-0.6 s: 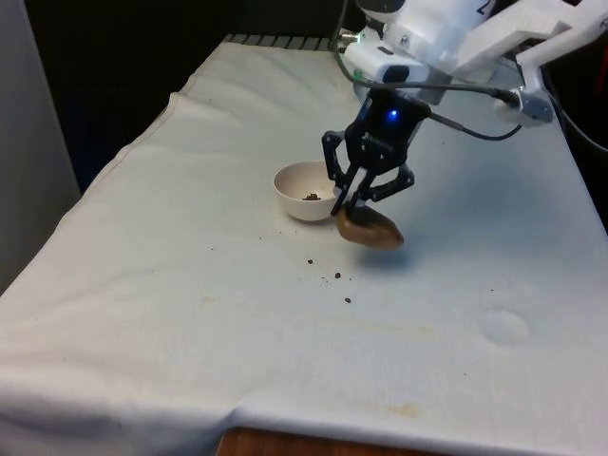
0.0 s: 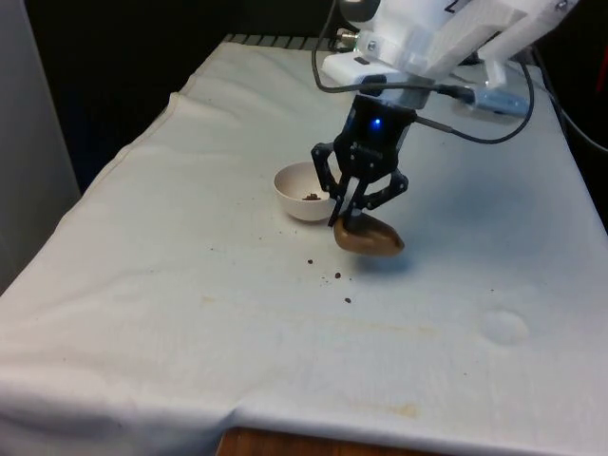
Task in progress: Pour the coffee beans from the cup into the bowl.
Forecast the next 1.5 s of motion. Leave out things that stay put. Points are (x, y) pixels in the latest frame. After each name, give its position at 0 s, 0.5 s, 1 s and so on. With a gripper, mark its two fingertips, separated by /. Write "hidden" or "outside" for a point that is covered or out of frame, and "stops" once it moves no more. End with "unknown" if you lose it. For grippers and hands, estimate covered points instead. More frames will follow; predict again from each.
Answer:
brown wooden cup: (368, 235) (364, 239) (353, 250) (348, 256)
black two-finger gripper: (331, 225)/(345, 228) (326, 233)/(340, 235) (317, 239)/(339, 243) (301, 232)/(353, 244)

